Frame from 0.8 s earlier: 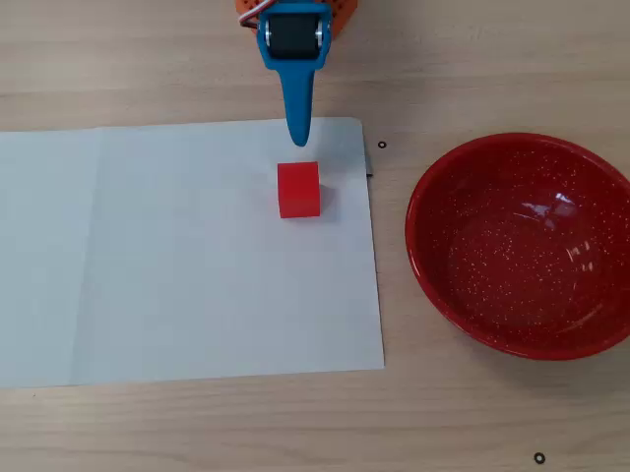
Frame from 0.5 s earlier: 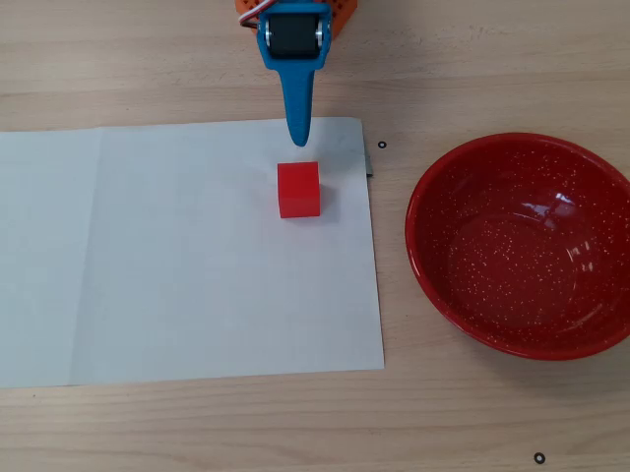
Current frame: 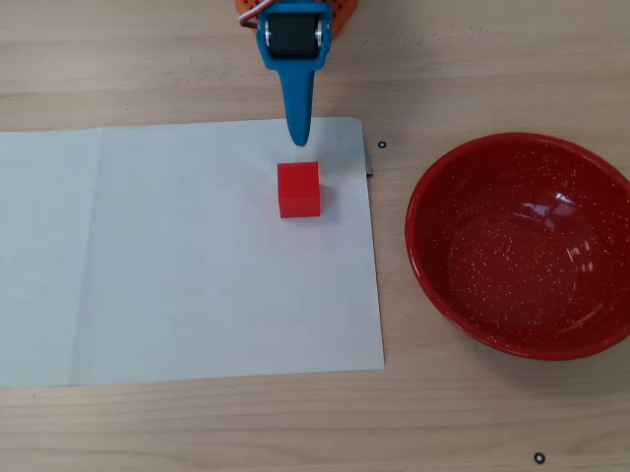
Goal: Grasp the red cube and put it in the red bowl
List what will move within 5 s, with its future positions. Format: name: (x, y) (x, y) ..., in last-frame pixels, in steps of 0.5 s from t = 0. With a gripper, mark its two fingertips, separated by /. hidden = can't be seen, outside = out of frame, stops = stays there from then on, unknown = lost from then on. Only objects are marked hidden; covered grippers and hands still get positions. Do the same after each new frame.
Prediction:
red cube: (298, 190) (298, 190) (298, 190) (298, 190) (298, 190) (298, 190) (298, 190) (298, 190) (298, 190) (298, 188) (298, 171)
blue gripper: (300, 145)/(299, 140) (295, 122)/(296, 119) (288, 96)/(289, 93) (291, 123)/(292, 109) (294, 176)/(295, 132) (296, 212)/(297, 148) (298, 249)/(298, 165) (298, 257)/(298, 171) (297, 256)/(298, 175) (295, 235)/(298, 175) (293, 203)/(298, 162)

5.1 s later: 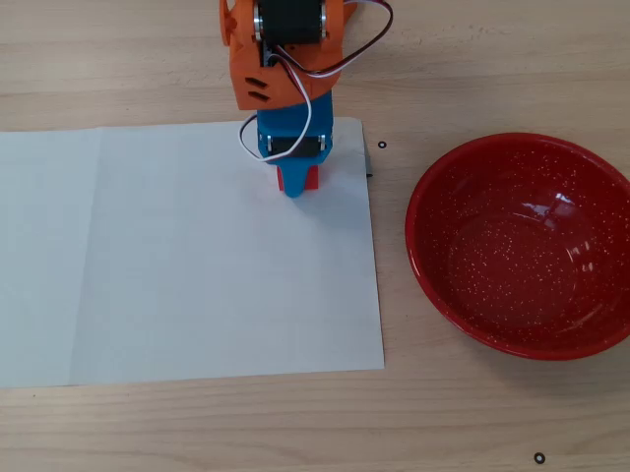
red cube: (297, 164) (292, 139) (432, 127) (532, 178) (523, 289) (534, 274) stops
blue gripper: (292, 196)/(297, 156) (283, 173)/(292, 132) (434, 170)/(422, 124) (546, 197)/(512, 153) (541, 230)/(498, 191) (495, 171)/(481, 155) (378, 78)/(373, 70) (322, 70)/(321, 65) (306, 118)/(305, 112) (293, 154)/(294, 148) (294, 146)/(294, 141)

